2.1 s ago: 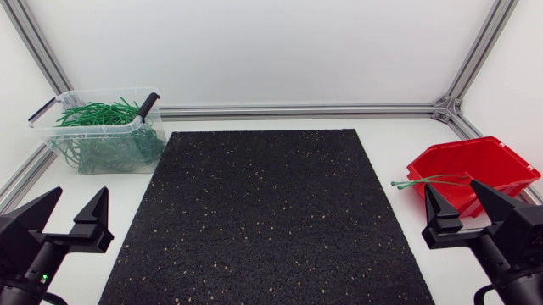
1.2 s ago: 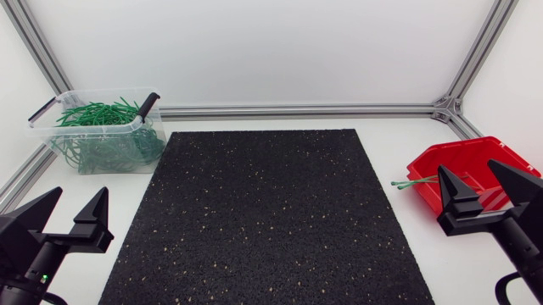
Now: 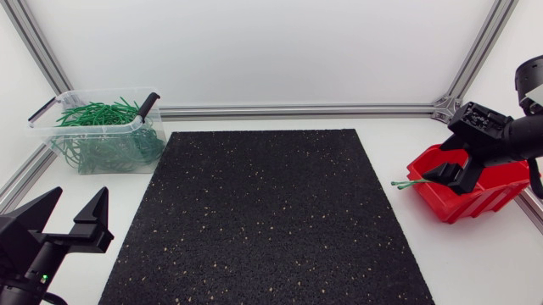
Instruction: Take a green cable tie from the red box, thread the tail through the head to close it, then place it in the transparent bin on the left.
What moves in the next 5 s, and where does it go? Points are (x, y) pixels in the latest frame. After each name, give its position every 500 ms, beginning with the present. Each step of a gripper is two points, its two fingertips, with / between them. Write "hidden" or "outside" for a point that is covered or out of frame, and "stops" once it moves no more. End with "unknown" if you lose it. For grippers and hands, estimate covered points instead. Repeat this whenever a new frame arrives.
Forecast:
green cable tie: (440, 181) (440, 181) (440, 181) (440, 182) (440, 184) (444, 187) (452, 191) (454, 196) stops
robot's right gripper: (420, 179)/(439, 149) (426, 185)/(433, 166) (421, 181)/(424, 168) (418, 185)/(420, 172) (413, 187)/(414, 175) (422, 178)/(422, 177) (432, 200)/(433, 194) (434, 207)/(436, 173) (429, 226)/(427, 193) (425, 214)/(425, 199) (426, 211)/(426, 206)

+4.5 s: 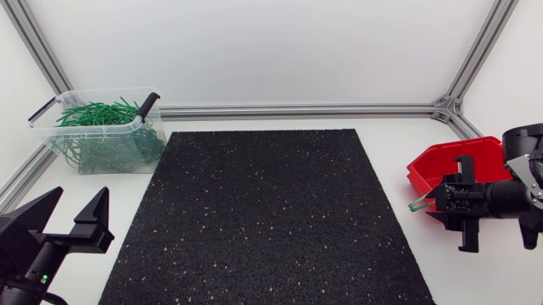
green cable tie: (454, 196) (454, 198) (456, 194) (461, 180) (467, 165) (458, 184) (403, 202) (333, 225) (299, 236) (289, 226) (284, 219)
robot's left gripper: (64, 188)/(112, 189) (64, 188)/(112, 189) (64, 188)/(112, 189) (64, 189)/(112, 189) (64, 189)/(112, 189) (64, 189)/(113, 189) (66, 189)/(115, 190) (77, 191)/(124, 194) (116, 171)/(148, 177) (174, 158)/(190, 169) (222, 163)/(227, 174)
robot's right gripper: (425, 214)/(425, 199) (426, 211)/(426, 206) (430, 203)/(430, 201) (435, 198)/(435, 198) (443, 156)/(443, 156) (429, 136)/(429, 136) (369, 158)/(369, 158) (298, 186)/(298, 186) (268, 190)/(268, 190) (266, 182)/(266, 182) (264, 174)/(264, 174)

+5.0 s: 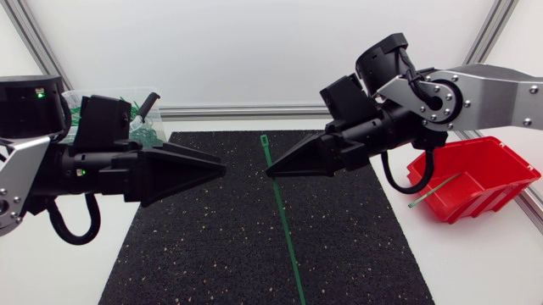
green cable tie: (284, 219) (281, 218) (278, 216) (279, 217) (279, 217) (278, 217) (278, 220) (276, 220) (274, 223) (276, 223) (271, 223)
robot's left gripper: (222, 163)/(227, 174) (250, 157)/(257, 161) (262, 153)/(267, 154) (266, 158)/(269, 158) (258, 151)/(261, 150) (264, 155)/(268, 155) stops

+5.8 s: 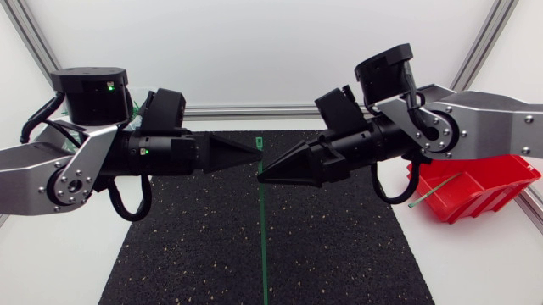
green cable tie: (263, 223) (240, 215) (230, 213) (235, 217) (234, 217) (234, 217) (234, 217) (235, 217) (239, 217) (245, 216) (251, 215)
robot's left gripper: (263, 157)/(263, 157) (232, 129)/(232, 129) (232, 141)/(232, 140) (239, 141)/(239, 141) (238, 139)/(238, 139) (237, 141)/(237, 141) (237, 142)/(237, 142) (238, 142)/(238, 142) (239, 143)/(239, 142) (239, 144)/(239, 144) (241, 148)/(241, 148)
robot's right gripper: (254, 179)/(257, 175) (268, 170)/(280, 147) (280, 161)/(294, 124) (283, 166)/(281, 122) (259, 165)/(246, 123) (244, 237)/(220, 216) (243, 285)/(223, 277) (236, 302)/(228, 300) (231, 301)/(229, 301) (227, 285)/(227, 285) (239, 275)/(239, 275)

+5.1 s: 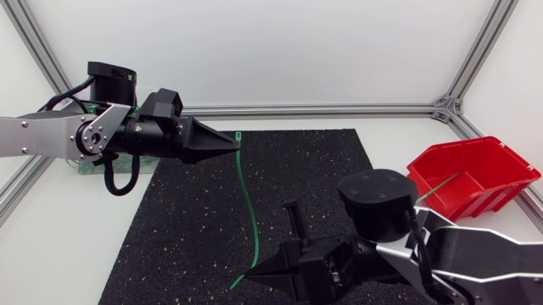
green cable tie: (252, 214) (248, 223) (244, 231) (244, 237) (249, 224) (253, 212) (260, 215) (268, 233) stops
robot's left gripper: (241, 149)/(241, 149) (241, 154)/(241, 154) (240, 162)/(240, 162) (246, 174)/(246, 174) (248, 176)/(248, 176) (251, 175)/(251, 176) (247, 170)/(247, 171) (255, 188)/(255, 188) (254, 185)/(255, 186) (251, 182)/(251, 182) (255, 187)/(255, 187)
robot's right gripper: (242, 276)/(242, 276) (238, 278)/(238, 278) (228, 271)/(228, 271) (228, 264)/(228, 264) (226, 228)/(226, 228) (239, 199)/(239, 199) (248, 203)/(248, 203) (253, 216)/(253, 216) (258, 207)/(258, 207) (250, 203)/(250, 203) (246, 203)/(246, 203)

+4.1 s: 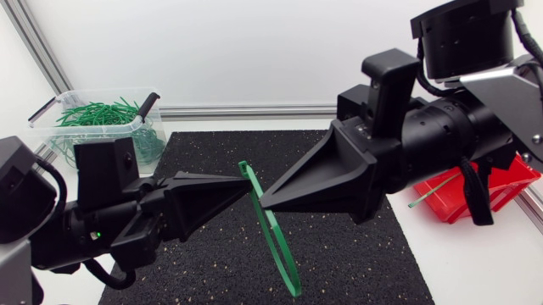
green cable tie: (270, 229) (269, 230) (267, 231) (267, 228) (269, 233) (275, 242) (275, 245) (266, 244) (259, 238) (262, 236) (269, 238)
robot's left gripper: (253, 185)/(254, 185) (251, 182)/(251, 183) (254, 186)/(254, 187) (252, 183)/(252, 184) (255, 186)/(255, 187) (263, 207)/(263, 208) (268, 220)/(269, 221) (255, 212)/(255, 213) (252, 214)/(253, 215) (257, 212)/(258, 214) (262, 217)/(262, 218)
robot's right gripper: (257, 205)/(257, 205) (250, 202)/(250, 202) (246, 203)/(246, 203) (248, 202)/(248, 202) (249, 201)/(249, 201) (254, 200)/(254, 200) (250, 201)/(250, 202) (264, 155)/(272, 186) (260, 166)/(267, 184) (247, 191)/(252, 197) (250, 195)/(250, 196)

